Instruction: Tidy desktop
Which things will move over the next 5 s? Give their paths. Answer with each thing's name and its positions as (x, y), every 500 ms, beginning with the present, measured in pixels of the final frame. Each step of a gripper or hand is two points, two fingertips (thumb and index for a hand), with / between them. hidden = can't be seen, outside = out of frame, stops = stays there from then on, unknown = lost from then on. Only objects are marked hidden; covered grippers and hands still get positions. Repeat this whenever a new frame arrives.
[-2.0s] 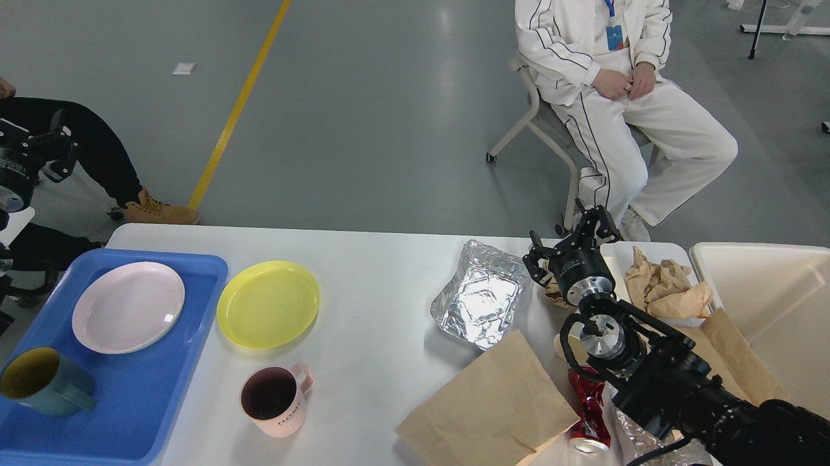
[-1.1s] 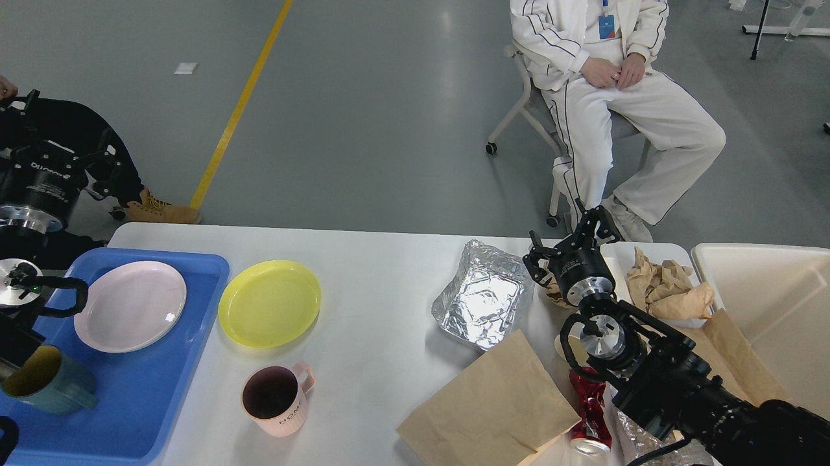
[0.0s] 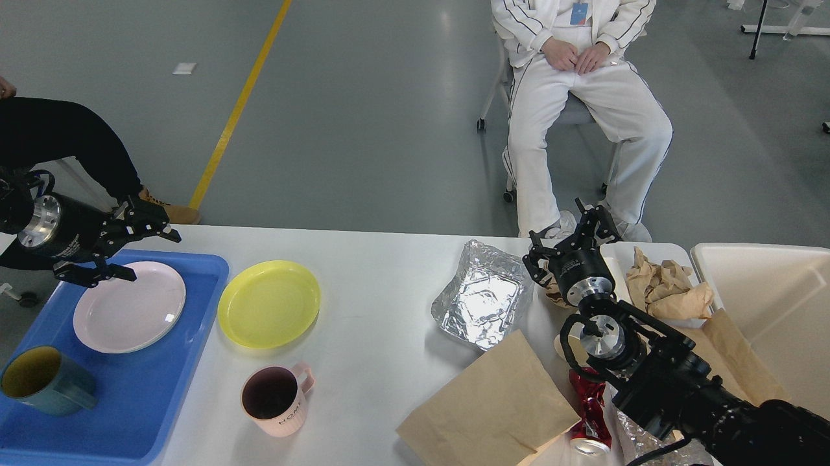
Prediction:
pink mug: (276, 400) (276, 400) (276, 400) (276, 400) (276, 401) (277, 418) (243, 368) (157, 335) (110, 362) (130, 376) (115, 383)
robot's left gripper: (174, 235)/(133, 269) (203, 273)/(147, 287) (243, 340)/(185, 349) (256, 379)/(199, 381) (264, 409)/(235, 409) (250, 415)/(244, 415) (229, 382)/(229, 382) (109, 345)/(109, 345) (66, 374)/(65, 374) (93, 389)/(89, 391) (76, 399)/(72, 401)

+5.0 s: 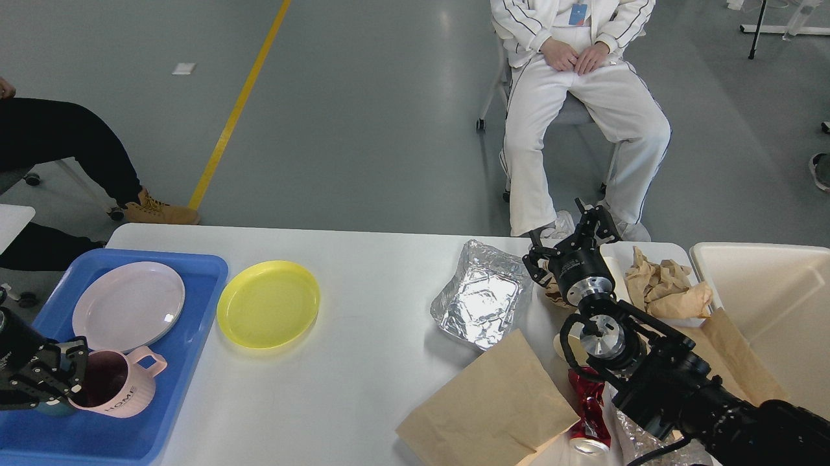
hand of person in white on the left: (575, 52)/(576, 63) (575, 52)/(576, 63) (576, 52)/(577, 63) (571, 50)/(573, 61) (572, 50)/(573, 62) (575, 52)/(576, 63) (576, 52)/(577, 64) (584, 58)/(586, 68) (604, 74)/(605, 84) (619, 92)/(620, 102) (633, 110)/(635, 119)
hand of person in white on the right: (580, 57)/(573, 70) (580, 57)/(573, 70) (581, 57)/(575, 70) (578, 55)/(571, 68) (577, 56)/(572, 69) (580, 57)/(574, 70) (581, 57)/(575, 70) (591, 62)/(586, 75) (609, 77)/(607, 92) (623, 94)/(622, 108) (637, 110)/(637, 124)
hand of person in black on the right: (13, 87)/(13, 96) (13, 87)/(13, 96) (10, 88)/(31, 89) (37, 80)/(57, 84) (54, 74)/(75, 78) stops
robot's left gripper: (76, 399)/(72, 401) (100, 392)/(63, 413) (83, 332)/(23, 366) (81, 201)/(16, 226) (110, 194)/(42, 212) (121, 202)/(55, 219) (156, 226)/(95, 243) (257, 286)/(200, 285) (251, 296)/(197, 292) (245, 286)/(193, 283) (267, 281)/(218, 285)

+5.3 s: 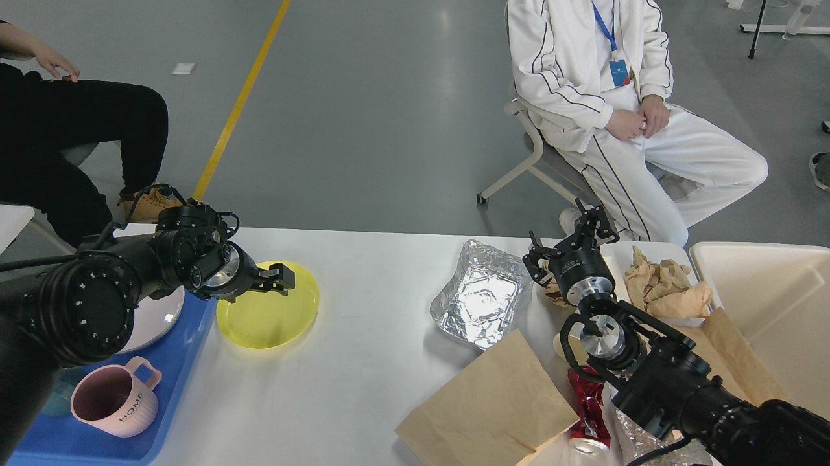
yellow plate: (268, 304) (268, 304) (268, 304) (268, 304) (268, 304) (268, 304) (268, 304) (268, 304) (270, 303) (280, 294) (262, 265)
hand of person in white on the left: (642, 120)/(643, 129) (643, 121)/(645, 130) (639, 117)/(640, 127) (633, 111)/(634, 122) (627, 107)/(628, 118) stops
hand of person in white on the right: (645, 119)/(646, 133) (645, 121)/(646, 137) (641, 118)/(642, 133) (635, 113)/(636, 129) (630, 109)/(630, 124) stops
robot's left gripper: (279, 286)/(231, 292) (250, 293)/(202, 303) (257, 266)/(217, 289) (263, 271)/(225, 299) (257, 276)/(226, 314) (248, 309)/(217, 349) (248, 319)/(215, 359) (239, 316)/(208, 356) (244, 326)/(234, 341) (242, 336)/(242, 336) (255, 300)/(255, 300)

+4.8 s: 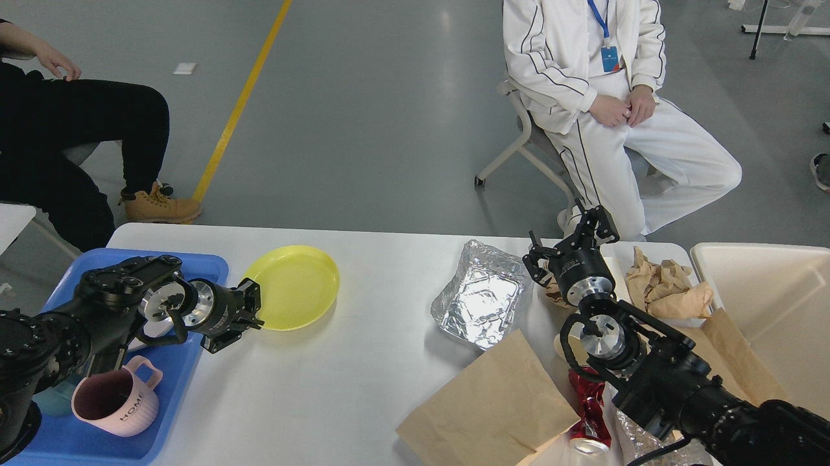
pink mug: (117, 397) (117, 397) (117, 397) (117, 397) (105, 411) (105, 409) (111, 401) (115, 393) stops
yellow plate: (289, 287) (220, 230) (124, 263) (112, 282) (118, 300) (119, 306) (130, 290) (148, 273) stops
teal mug: (45, 382) (45, 382) (45, 382) (45, 382) (24, 404) (17, 412) (21, 400) (25, 392) (25, 392) (25, 392) hidden
hand of person in white on the left: (626, 106)/(628, 116) (625, 106)/(626, 116) (626, 106)/(628, 116) (626, 106)/(628, 116) (625, 106)/(627, 116) (627, 107)/(628, 117) (601, 95)/(604, 106) (511, 52)/(514, 60) (418, 1)/(408, 2) outside (513, 44)/(518, 56)
hand of person in white on the right: (629, 107)/(629, 123) (628, 107)/(628, 123) (629, 107)/(629, 123) (629, 107)/(629, 123) (628, 107)/(628, 123) (629, 108)/(629, 123) (623, 106)/(623, 121) (597, 98)/(599, 111) (568, 90)/(570, 101) stops
robot's left gripper: (253, 322)/(253, 322) (200, 272)/(200, 272) (87, 308)/(87, 308) (76, 327)/(76, 327) (84, 350)/(81, 356) (86, 337)/(68, 369) (94, 263)/(72, 310) (108, 228)/(92, 275) (101, 145)/(109, 194) (131, 83)/(171, 126) (195, 78)/(238, 117)

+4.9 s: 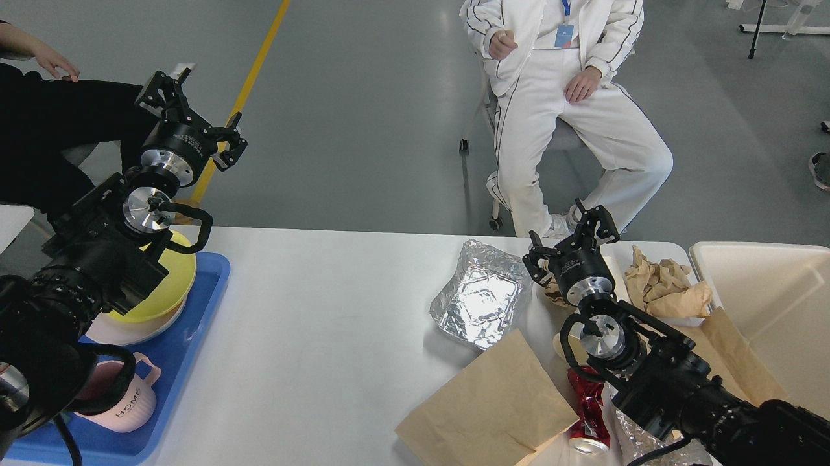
hand of person in white on the left: (510, 34)/(516, 45) (526, 91)/(525, 108) stops
hand of person in black on the right: (57, 75)/(78, 79) (56, 75)/(77, 79) (56, 75)/(77, 79) (57, 75)/(78, 79) (59, 75)/(80, 79) (57, 74)/(75, 79) (42, 78)/(55, 79) (24, 78)/(35, 79) (13, 81)/(20, 85) (3, 84)/(5, 91) (19, 83)/(27, 88)
robot's left gripper: (191, 76)/(236, 115) (161, 76)/(207, 116) (87, 63)/(141, 104) (96, 82)/(148, 122) (158, 122)/(202, 159) (172, 151)/(214, 185) (166, 145)/(212, 175) (172, 159)/(217, 188) stops

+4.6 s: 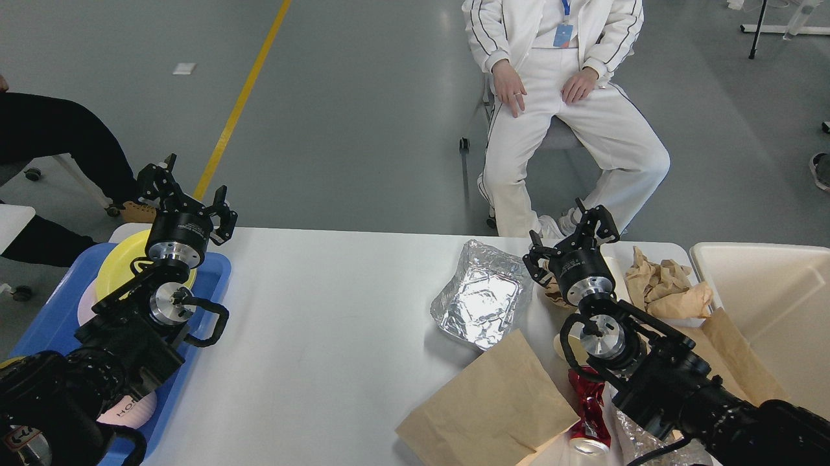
hand of person in white on the left: (525, 92)/(523, 110) (525, 92)/(523, 110) (525, 92)/(524, 110) (531, 91)/(531, 109) (541, 88)/(542, 105) (557, 81)/(561, 96) (564, 78)/(568, 91) (566, 79)/(570, 93) (570, 83)/(574, 98) (574, 88)/(578, 103) (563, 89)/(566, 105)
hand of person in white on the right: (563, 89)/(565, 101) (562, 89)/(565, 101) (562, 89)/(564, 101) (566, 88)/(569, 99) (569, 78)/(572, 90) (574, 63)/(577, 76) (576, 60)/(578, 73) (578, 61)/(581, 74) (584, 65)/(587, 78) (591, 68)/(593, 82) (581, 69)/(583, 83)
hand of person in black on the right: (3, 84)/(6, 91) (25, 82)/(33, 87) (47, 80)/(60, 84) (73, 77)/(88, 78) (81, 69)/(95, 69) (78, 73)/(92, 74) (78, 76)/(93, 79) (78, 76)/(94, 79) (79, 76)/(94, 79) (79, 76)/(95, 79) (72, 79)/(88, 82)
robot's right gripper: (578, 198)/(537, 228) (575, 190)/(534, 220) (624, 160)/(580, 191) (648, 153)/(602, 184) (675, 161)/(629, 192) (638, 125)/(600, 164) (588, 146)/(593, 190) (569, 212)/(606, 245) (522, 254)/(572, 280) (521, 260)/(568, 284) (514, 304)/(556, 326)

